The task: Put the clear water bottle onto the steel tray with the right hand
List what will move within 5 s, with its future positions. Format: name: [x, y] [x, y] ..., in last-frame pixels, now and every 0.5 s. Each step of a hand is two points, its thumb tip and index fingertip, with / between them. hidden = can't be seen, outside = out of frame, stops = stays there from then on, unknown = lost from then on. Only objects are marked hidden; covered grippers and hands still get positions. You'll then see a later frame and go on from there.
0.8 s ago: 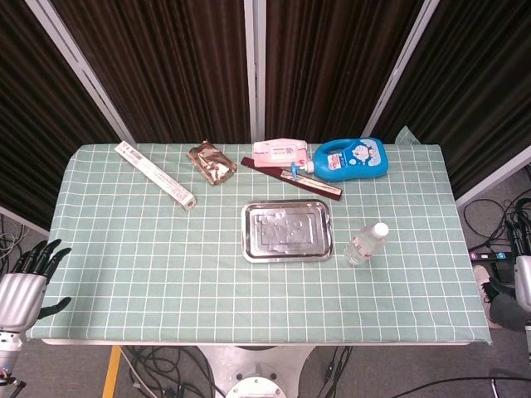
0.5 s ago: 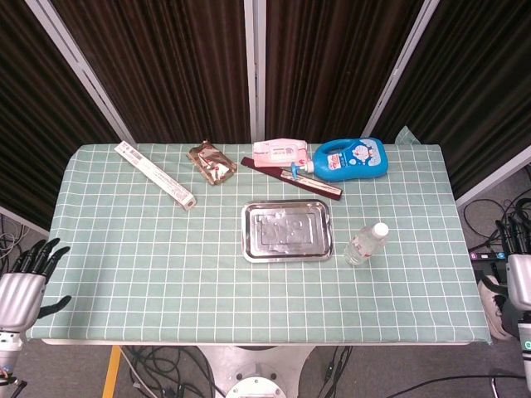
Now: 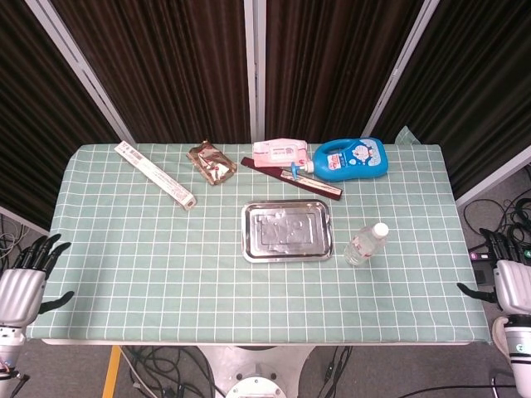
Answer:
clear water bottle: [365, 245] [365, 245] [365, 245] [364, 243] [364, 240] [363, 239] [364, 234] [373, 229] [366, 226] [365, 225] [368, 233]
right hand: [458, 284]/[480, 230] [406, 276]/[420, 226] [367, 267]/[377, 220] [351, 259]/[359, 218] [345, 254]/[351, 224] [345, 249]/[352, 230] [345, 243]/[351, 226] [353, 241]/[358, 224] [343, 237]/[348, 218] [342, 235]/[348, 218] [349, 242]/[357, 225]

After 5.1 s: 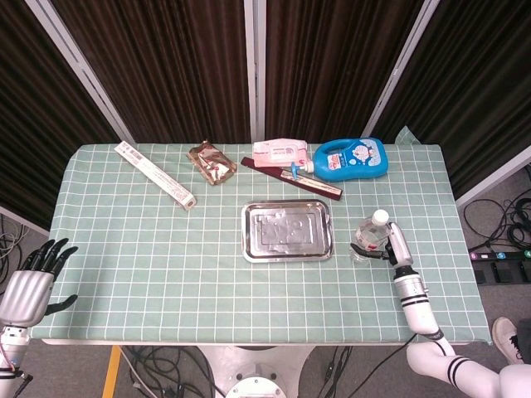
clear water bottle: [369, 235] [364, 231] [352, 227] [332, 232] [384, 216] [324, 221] [300, 217] [294, 222] stops
left hand: [77, 296]/[78, 248] [77, 297]/[78, 248] [75, 296]/[75, 248] [73, 297]/[72, 249] [81, 298]/[82, 250] [67, 297]/[66, 248] [64, 296]/[61, 247] [66, 299]/[66, 250] [71, 299]/[71, 250] [74, 302]/[75, 254] [76, 303]/[78, 254]
right hand: [351, 244]/[359, 227] [343, 242]/[350, 225] [333, 239]/[338, 221] [314, 243]/[319, 224] [361, 227]/[368, 211] [308, 231]/[314, 213] [285, 225]/[290, 208] [280, 237]/[281, 206] [284, 247]/[285, 197] [341, 250]/[348, 195] [441, 281]/[451, 226]

